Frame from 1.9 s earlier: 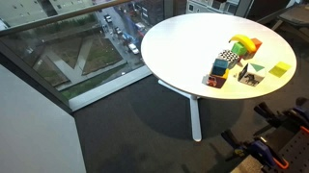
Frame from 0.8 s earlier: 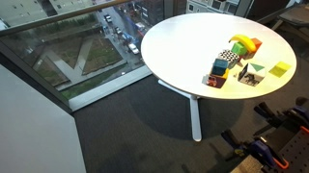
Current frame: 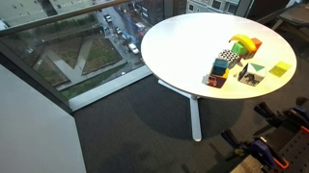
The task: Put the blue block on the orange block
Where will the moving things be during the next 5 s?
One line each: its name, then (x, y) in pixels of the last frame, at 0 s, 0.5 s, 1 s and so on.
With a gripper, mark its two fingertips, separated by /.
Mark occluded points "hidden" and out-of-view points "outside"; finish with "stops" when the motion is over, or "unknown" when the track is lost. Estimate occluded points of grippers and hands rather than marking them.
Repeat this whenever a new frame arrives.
gripper: outside outside (266, 0)/(238, 7) (260, 10)/(240, 18) (247, 16)/(233, 25) (236, 24)/(223, 34) (238, 29)/(226, 39) (238, 29)/(226, 39) (236, 32)/(225, 42) (234, 38)/(225, 49) (234, 45)/(228, 57)

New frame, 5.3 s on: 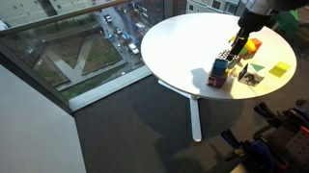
blue block: (220, 67) (220, 67) (220, 67) (220, 67) (220, 67) (220, 66) (222, 60) (230, 51) (239, 41) (247, 35) (256, 31)
gripper: (233, 48)/(228, 59) (229, 52)/(224, 64) (224, 55)/(220, 67) (224, 57)/(219, 69) (223, 61)/(219, 70) (222, 62)/(219, 69) (225, 56)/(221, 62) (236, 45)/(229, 50) (245, 37)/(235, 40) (256, 28)/(245, 30) (268, 24)/(256, 26)

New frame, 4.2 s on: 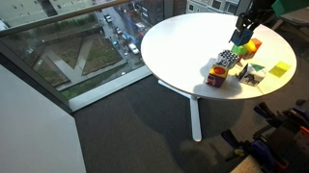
blue block: (242, 37) (251, 33) (260, 29) (262, 27) (262, 29) (263, 30) (265, 30) (265, 30) (263, 31) (261, 33) (259, 34)
gripper: (248, 33)/(238, 36) (261, 26)/(249, 28) (272, 24)/(259, 25) (269, 24)/(258, 25) (269, 26)/(258, 27) (270, 28)/(259, 29) (273, 26)/(262, 27) (273, 28)/(262, 29) (271, 29)/(260, 30) (267, 30)/(257, 31) (265, 31)/(255, 32)

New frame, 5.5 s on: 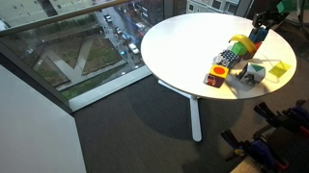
gripper: (265, 32)/(255, 33) (269, 30)/(252, 32) (270, 27)/(252, 29) (267, 18)/(249, 20) (259, 19)/(241, 22) (257, 25)/(238, 29) (271, 28)/(251, 33) (284, 20)/(263, 25) (286, 4)/(264, 8) outside outside

